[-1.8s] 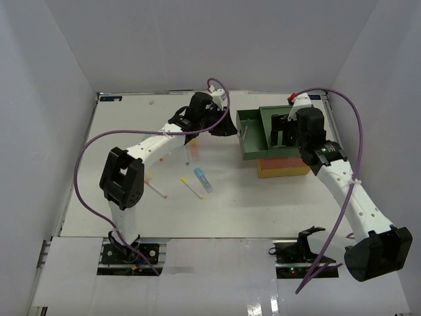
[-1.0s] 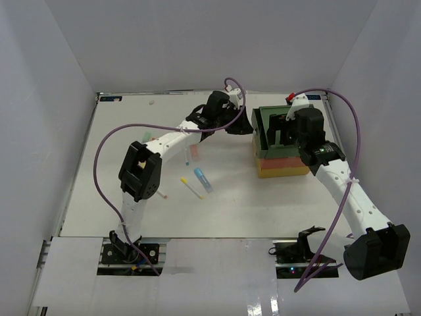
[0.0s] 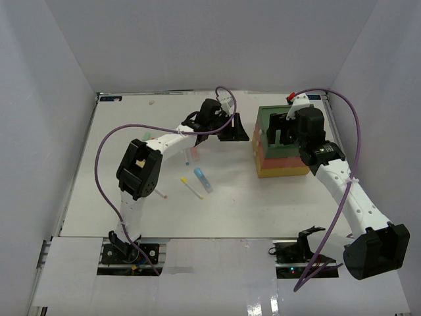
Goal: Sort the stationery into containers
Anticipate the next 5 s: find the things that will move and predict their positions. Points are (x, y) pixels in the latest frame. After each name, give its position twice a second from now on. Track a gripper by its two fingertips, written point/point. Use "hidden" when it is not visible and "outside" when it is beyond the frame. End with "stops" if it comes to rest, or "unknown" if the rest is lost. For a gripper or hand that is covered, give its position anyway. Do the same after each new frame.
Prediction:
red drawer: (276, 146) (276, 146) (276, 146) (276, 146) (276, 146) (276, 146) (276, 146) (274, 146) (267, 147) (255, 149) (253, 150)
robot's left gripper: (240, 139)/(249, 139) (241, 142)/(251, 141) (247, 145)/(254, 140) (253, 144)/(258, 137) (254, 146)/(258, 140) (256, 146)/(259, 140) (257, 145)/(260, 140) (258, 144)/(259, 142) (248, 146)/(249, 144) (236, 150)/(237, 148) (229, 156)/(236, 149)

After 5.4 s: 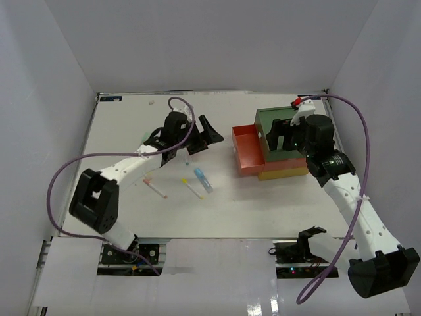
white pen with pink cap: (155, 189) (155, 189) (155, 189) (155, 189) (163, 194) (212, 156) (246, 152) (254, 153) stops
robot's left gripper: (208, 147)/(222, 139) (157, 182)/(172, 172) (144, 191)/(157, 180) (147, 190)/(154, 185) (158, 191)/(160, 190) (209, 152)/(211, 151) (244, 137)/(249, 134) (221, 137)/(237, 129) (177, 190)/(193, 180) (179, 190)/(192, 183) (182, 190)/(188, 187)
robot's right gripper: (267, 135)/(289, 131) (269, 142)/(290, 137) (270, 143)/(291, 137) (269, 146)/(290, 140) (269, 146)/(290, 141) (268, 147)/(290, 141) (270, 146)/(291, 141) (270, 146)/(292, 141) (269, 149)/(290, 143) stops

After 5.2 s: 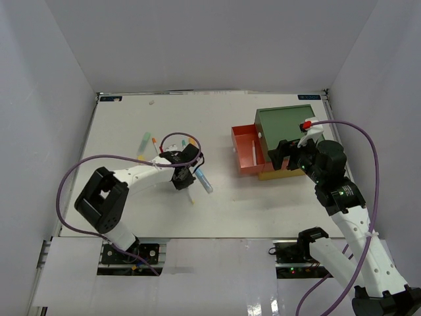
white pen with yellow cap: (188, 190) (220, 159) (246, 140) (245, 151) (245, 151) (245, 151) (245, 151) (245, 151) (245, 151) (244, 151) (241, 152)
white pen with teal cap: (185, 152) (185, 152) (185, 152) (185, 152) (185, 152) (186, 152) (187, 152) (200, 146) (230, 134) (247, 145) (245, 153)
robot's left gripper: (184, 186)/(186, 185) (225, 142)/(226, 141) (240, 135)/(251, 129) (205, 132)/(218, 126) (182, 144)/(192, 141) (179, 150)/(187, 147) (183, 151)/(186, 150) (192, 147)/(193, 146) (234, 129)/(235, 128) (243, 136)/(251, 132) (207, 141)/(220, 136)

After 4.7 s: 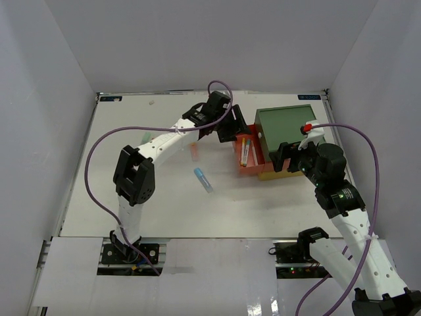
white pen with orange cap: (157, 149) (157, 149) (157, 149) (157, 149) (178, 146) (214, 141) (248, 147) (247, 152) (244, 153) (244, 153) (251, 152)
robot's left gripper: (237, 139)/(250, 133) (172, 143)/(186, 137) (151, 150)/(162, 146) (154, 150)/(161, 147) (161, 150)/(162, 149) (215, 138)/(216, 137) (245, 135)/(249, 133) (240, 137)/(253, 133) (208, 141)/(216, 140) (218, 145)/(225, 145) (231, 148)/(237, 148)
robot's right gripper: (270, 153)/(292, 147) (270, 153)/(292, 148) (270, 154)/(291, 149) (270, 154)/(291, 149) (270, 154)/(291, 149) (270, 154)/(291, 149) (270, 154)/(291, 149) (268, 151)/(290, 146) (264, 136)/(285, 131) (254, 135)/(273, 130) (247, 134)/(264, 129)

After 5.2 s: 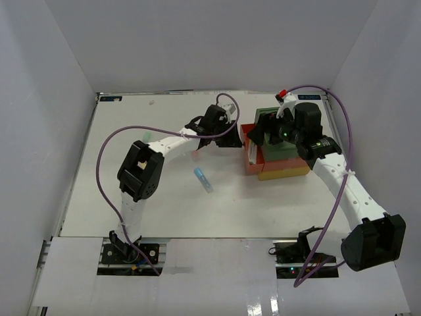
red drawer: (261, 149) (274, 147) stops
robot's left gripper: (236, 146)/(242, 146) (249, 144)/(255, 144) (239, 149)/(247, 147) (233, 155)/(244, 152) (242, 157)/(250, 153) (247, 158)/(253, 155) (251, 159)/(256, 156) (253, 158)/(257, 156) stops
robot's right gripper: (247, 134)/(264, 129) (246, 133)/(263, 128) (246, 132)/(263, 128) (252, 130)/(271, 125) (260, 133)/(280, 128) (260, 137)/(280, 133) stops

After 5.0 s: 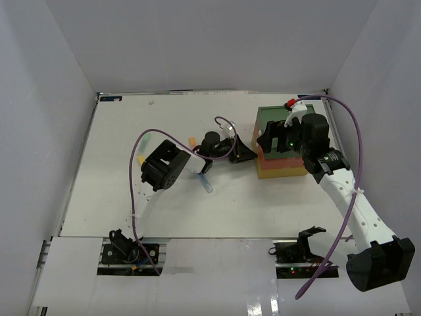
yellow drawer: (274, 155) (275, 155) (274, 155) (270, 155) (253, 155) stops
yellow highlighter: (145, 167) (145, 167) (145, 167) (145, 167) (145, 167) (145, 167) (145, 167) (145, 167) (161, 166) (210, 160) (247, 147)
robot's left gripper: (255, 157)/(257, 155) (255, 155)/(257, 154) (255, 154)/(256, 153) (250, 155)/(251, 153) (231, 156)/(232, 155) (221, 158)/(226, 154) (168, 146)/(185, 138) (137, 175)/(152, 166) (150, 167)/(153, 165) (216, 152)/(220, 150) (243, 153)/(253, 148)

